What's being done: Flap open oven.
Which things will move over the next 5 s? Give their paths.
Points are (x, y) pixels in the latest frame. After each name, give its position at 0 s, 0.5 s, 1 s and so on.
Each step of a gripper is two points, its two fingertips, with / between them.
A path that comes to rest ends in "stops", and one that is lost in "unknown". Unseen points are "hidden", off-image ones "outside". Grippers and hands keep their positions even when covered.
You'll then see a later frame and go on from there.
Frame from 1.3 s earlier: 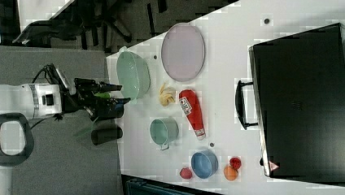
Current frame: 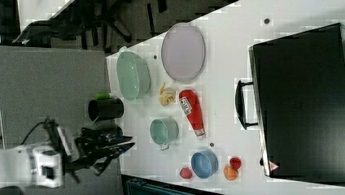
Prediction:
oven door with black handle: (254, 104) (254, 104) (254, 104) (254, 104) (254, 104) (254, 104) (250, 104) (243, 103) stops
robot gripper: (132, 138)/(135, 143) (179, 127)/(179, 130) (219, 114)/(218, 117) (239, 107)/(238, 110) (250, 105)/(248, 108) (249, 103)/(248, 106) (242, 103)/(241, 105) (232, 102)/(231, 105) (227, 104)/(226, 106) (224, 107)/(223, 109) (184, 104)/(183, 106)

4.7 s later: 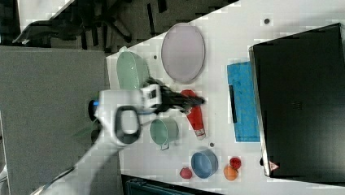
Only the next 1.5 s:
robot gripper: (205, 100)/(204, 102) (168, 106)/(166, 109) (130, 113)/(129, 115) (124, 116)/(123, 118)

